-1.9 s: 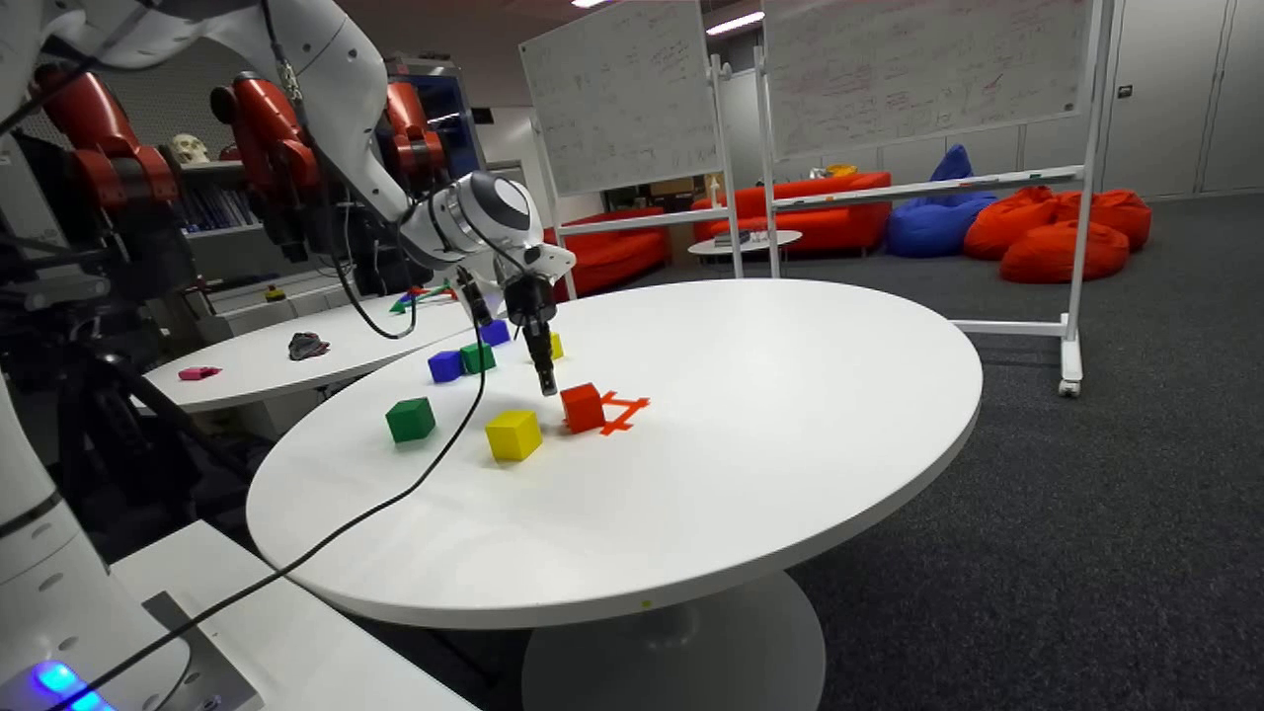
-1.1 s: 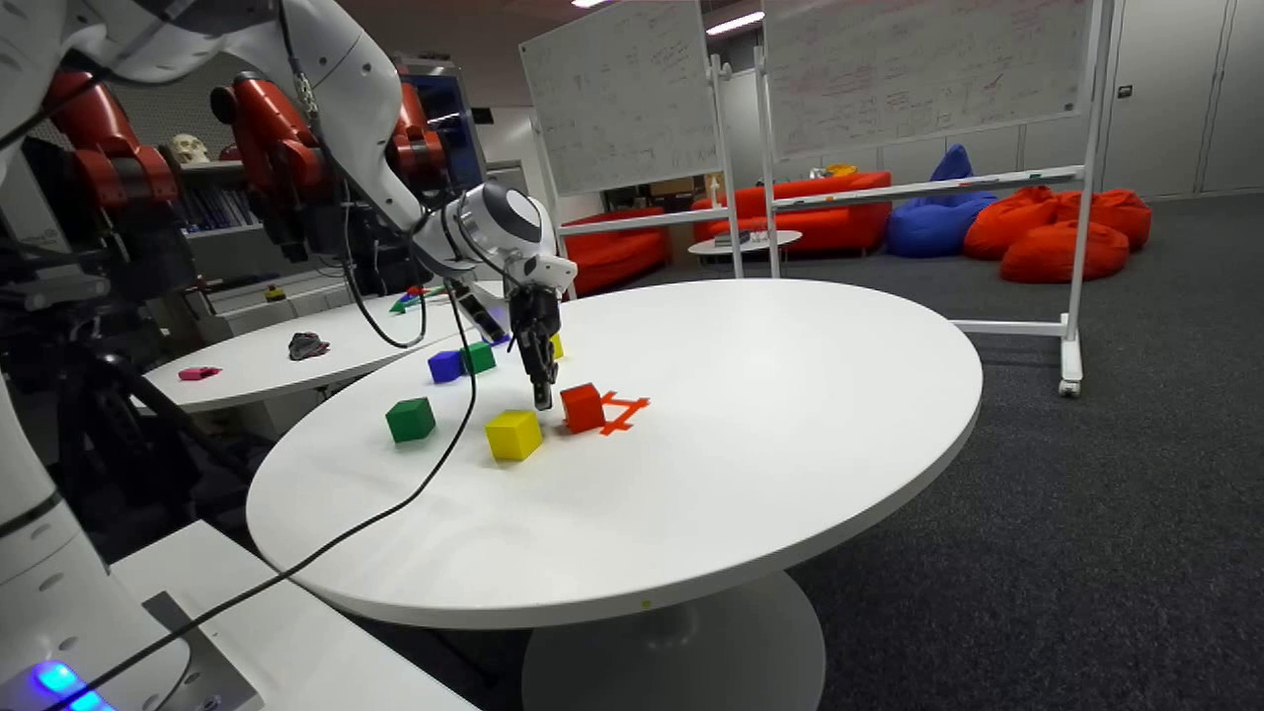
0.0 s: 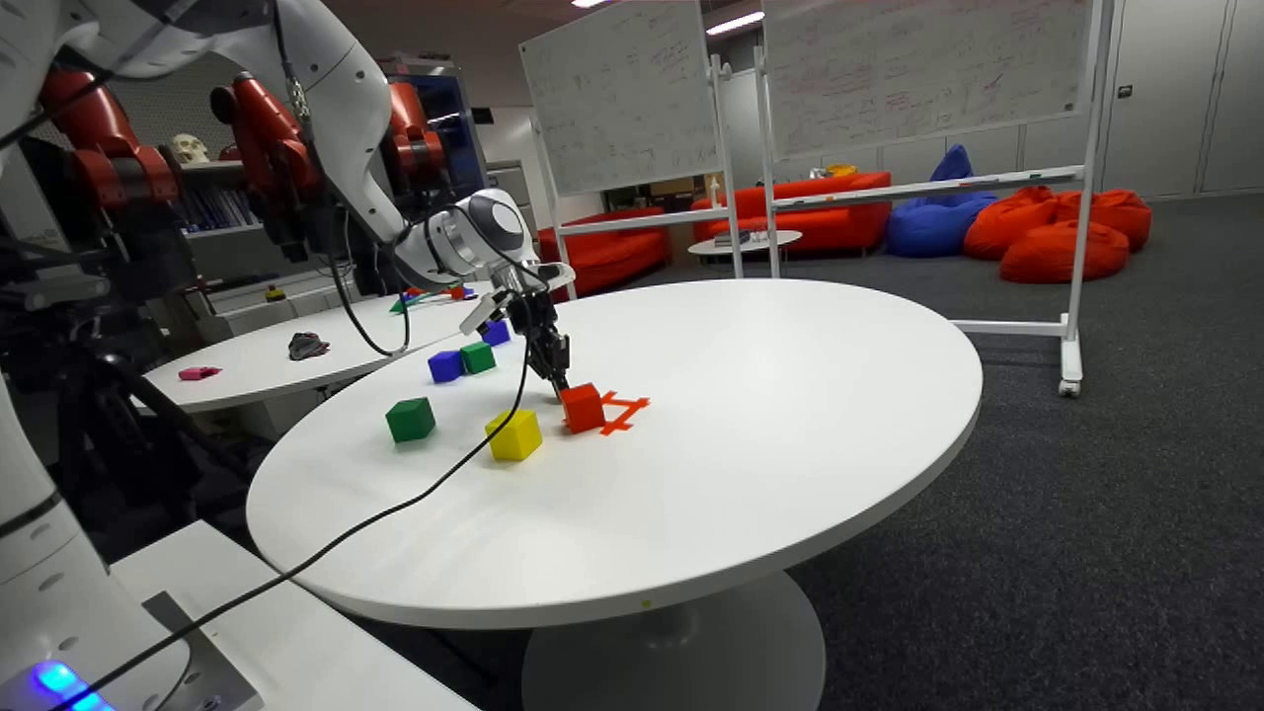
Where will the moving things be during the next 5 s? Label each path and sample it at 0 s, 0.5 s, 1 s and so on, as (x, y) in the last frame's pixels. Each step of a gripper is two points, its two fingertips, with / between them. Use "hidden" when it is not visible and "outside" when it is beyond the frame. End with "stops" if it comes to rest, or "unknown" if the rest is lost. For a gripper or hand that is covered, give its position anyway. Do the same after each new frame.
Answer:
gripper: (568, 398)/(567, 398) (568, 397)/(568, 397) (570, 384)/(570, 384) (569, 378)/(569, 378) (570, 377)/(569, 377) (562, 360)/(561, 360) (525, 314)/(525, 314) (512, 310)/(512, 310) (503, 309)/(503, 309) (503, 307)/(502, 307) (517, 321)/(517, 322)

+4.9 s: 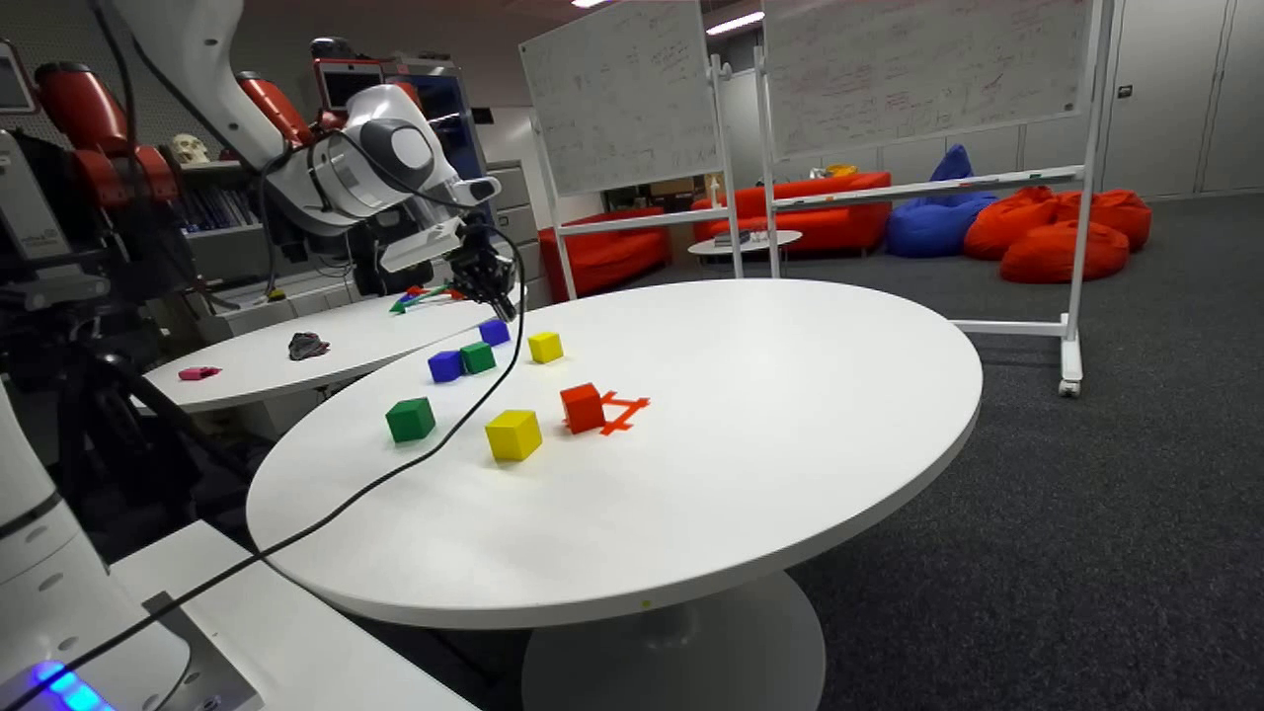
gripper: (512, 317)/(511, 318) (556, 352)/(556, 352) (573, 369)/(572, 369) (576, 381)/(576, 381) (576, 381)/(576, 381) (567, 395)/(567, 395) (542, 422)/(541, 422) (541, 422)/(541, 422) (548, 426)/(548, 426) (556, 423)/(556, 423) (566, 415)/(566, 415)

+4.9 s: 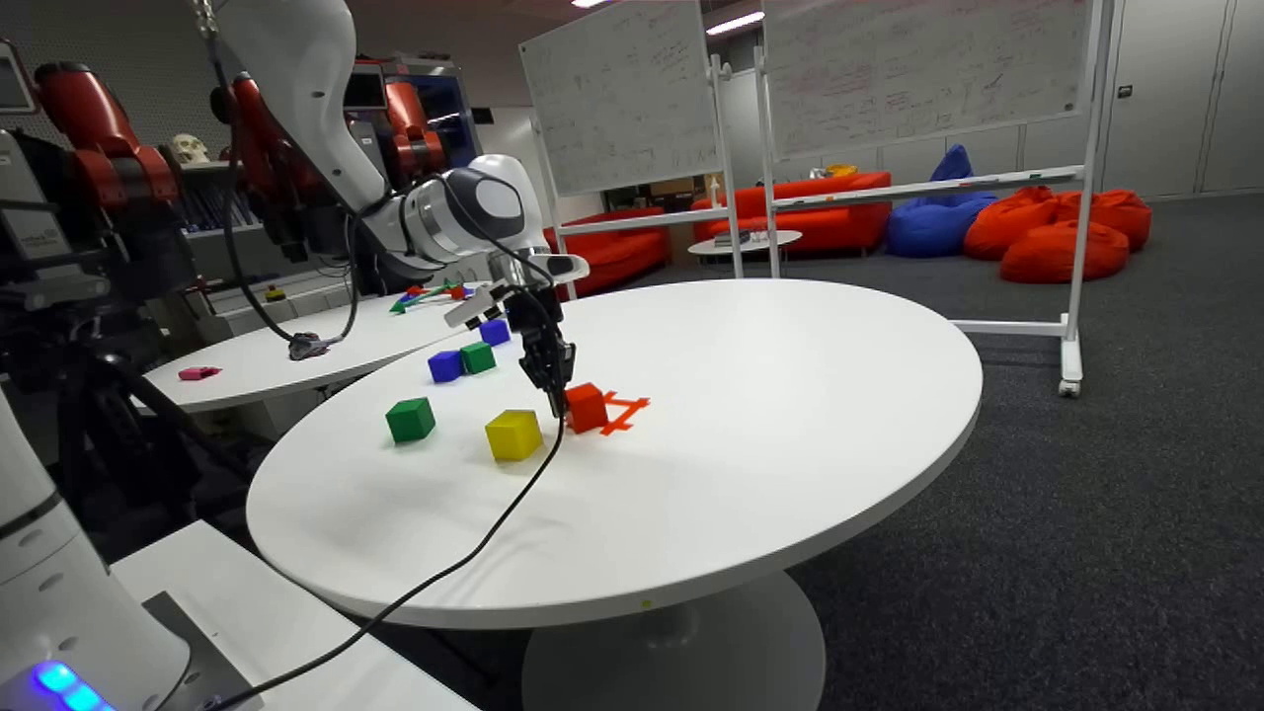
gripper: (565, 416)/(564, 416) (573, 410)/(572, 410) (582, 403)/(581, 403) (584, 402)/(584, 402) (585, 402)/(585, 402) (586, 401)/(585, 401) (586, 401)/(585, 401) (588, 401)/(582, 402) (591, 379)/(564, 388) (568, 329)/(536, 348) (533, 288)/(504, 314)

